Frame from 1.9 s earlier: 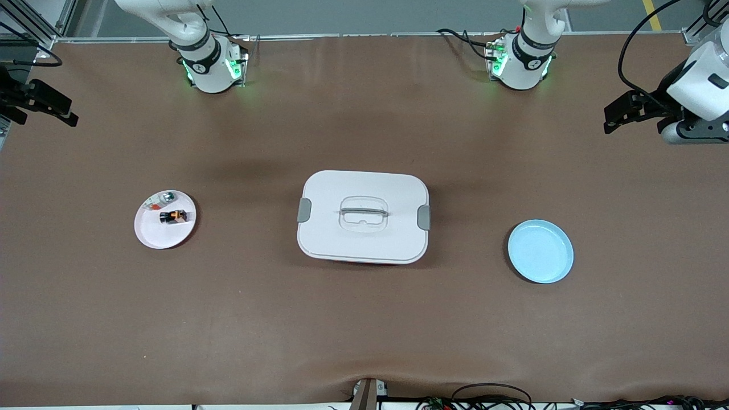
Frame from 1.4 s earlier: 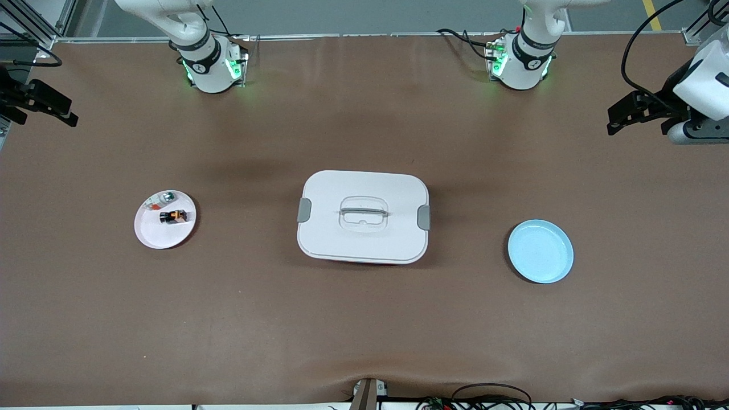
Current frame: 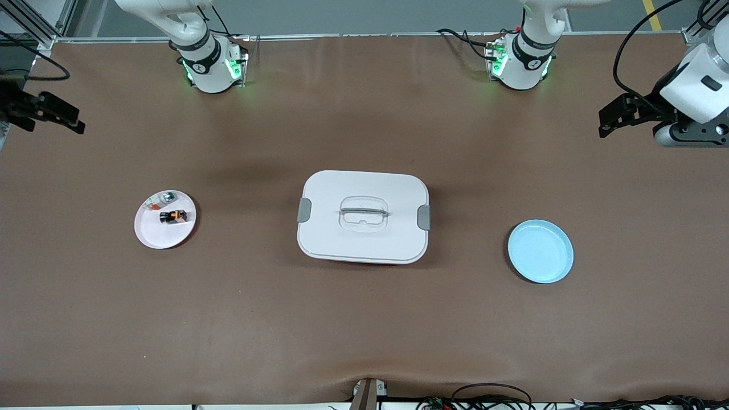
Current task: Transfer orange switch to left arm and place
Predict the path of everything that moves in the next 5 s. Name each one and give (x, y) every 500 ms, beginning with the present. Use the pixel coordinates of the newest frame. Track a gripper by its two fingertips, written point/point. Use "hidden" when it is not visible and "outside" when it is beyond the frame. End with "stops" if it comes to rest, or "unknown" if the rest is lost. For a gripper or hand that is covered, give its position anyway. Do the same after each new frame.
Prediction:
robot's right gripper: (38, 129)/(84, 131) (75, 175)/(116, 177) (111, 206)/(147, 208) (136, 217)/(169, 218) (142, 214)/(174, 215) (149, 216)/(180, 216) (155, 216)/(185, 216) (158, 217)/(188, 216) (161, 217)/(188, 215) (163, 217)/(185, 215) (153, 210)/(176, 208)

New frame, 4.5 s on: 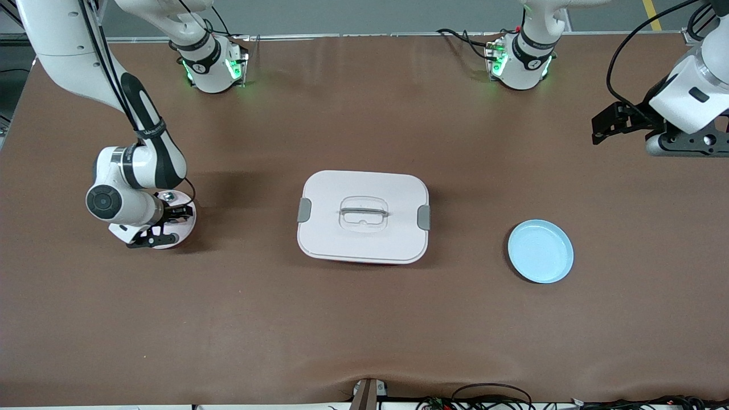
black and orange switch: (173, 216) hidden hidden hidden hidden (341, 143) (391, 134) (424, 126) (436, 121) stops
robot's left gripper: (595, 141)/(644, 142) (595, 141)/(644, 142) (595, 140)/(644, 142) (595, 141)/(645, 142) (586, 143)/(633, 146) (570, 145)/(610, 153) (540, 139)/(573, 152) (511, 125)/(537, 150) (465, 105)/(491, 133) (453, 113)/(477, 135) (438, 115)/(461, 136)
robot's right gripper: (163, 217)/(185, 215) (154, 211)/(177, 209) (151, 188)/(177, 188) (200, 165)/(226, 171) (275, 134)/(298, 148) (343, 122)/(361, 143) (395, 119)/(407, 145) (427, 116)/(436, 142) (439, 108)/(449, 133) stops

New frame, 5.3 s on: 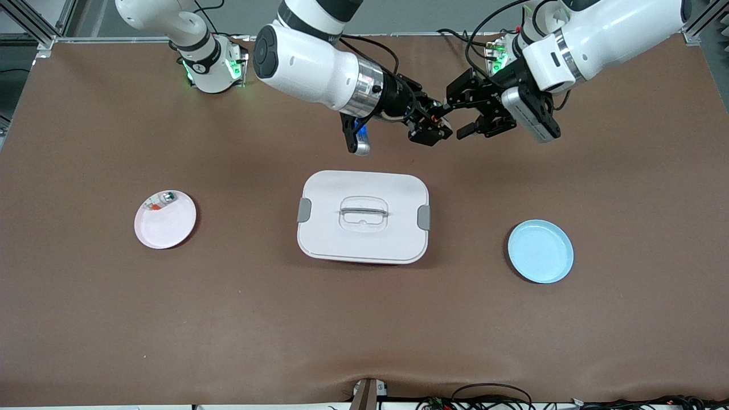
black and orange switch: (440, 121) (440, 121) (440, 121) (440, 121) (442, 122) (463, 138) (504, 174) (545, 208) (558, 229) (557, 240) (554, 247)
robot's left gripper: (435, 116)/(456, 135) (426, 119)/(445, 136) (426, 123)/(439, 134) (426, 123)/(439, 134) (428, 125)/(441, 136) (451, 141)/(465, 151) (496, 177)/(511, 184) (541, 204)/(555, 214) (553, 222)/(564, 235) (550, 238)/(556, 252) (549, 241)/(551, 255)
robot's right gripper: (439, 109)/(450, 134) (439, 109)/(449, 134) (439, 110)/(450, 135) (439, 110)/(450, 135) (435, 106)/(449, 139) (432, 107)/(446, 140) (408, 106)/(428, 134) (323, 93)/(355, 112) (236, 108)/(276, 113) (157, 133)/(198, 132) (117, 142)/(159, 143)

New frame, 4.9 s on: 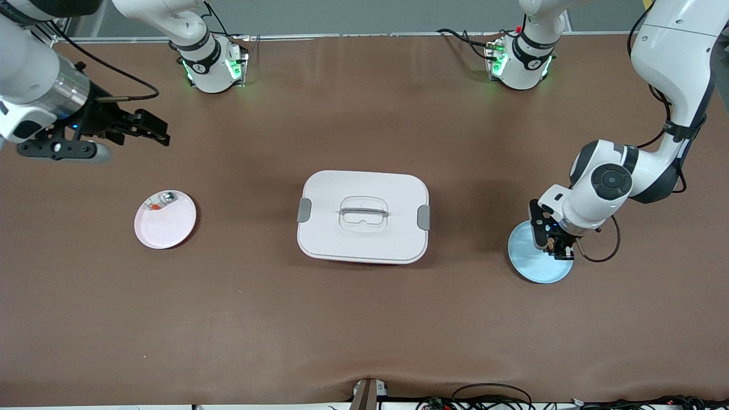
robot's left gripper: (549, 241)/(552, 255) (544, 243)/(545, 257) (539, 246)/(539, 259) (540, 246)/(540, 259) (541, 246)/(541, 259) (541, 247)/(540, 259) (540, 243)/(545, 271) (533, 245)/(554, 273) (530, 228)/(566, 244) (541, 222)/(583, 225) (585, 206)/(632, 203)
robot's right gripper: (125, 141)/(166, 141) (92, 149)/(134, 151) (67, 161)/(110, 160) (55, 162)/(99, 162) (51, 164)/(96, 165) (60, 166)/(103, 166) (62, 150)/(105, 150) (54, 143)/(98, 143) stops

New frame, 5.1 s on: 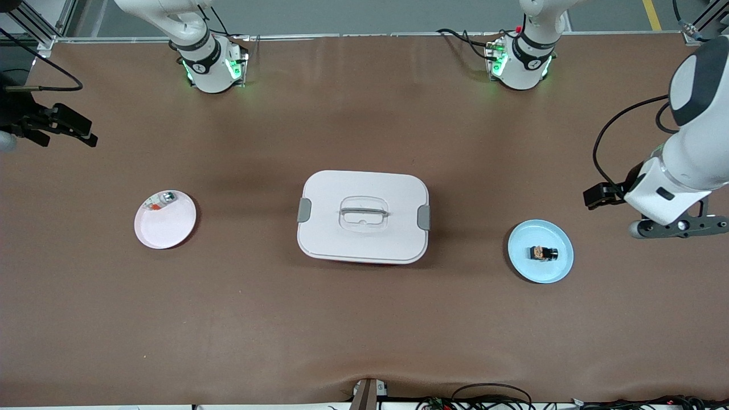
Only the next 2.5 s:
robot's left gripper: (591, 205)/(638, 202) (605, 171)/(652, 165) (612, 148)/(662, 145) (612, 142)/(661, 141) (612, 133)/(662, 134) (614, 134)/(664, 134)

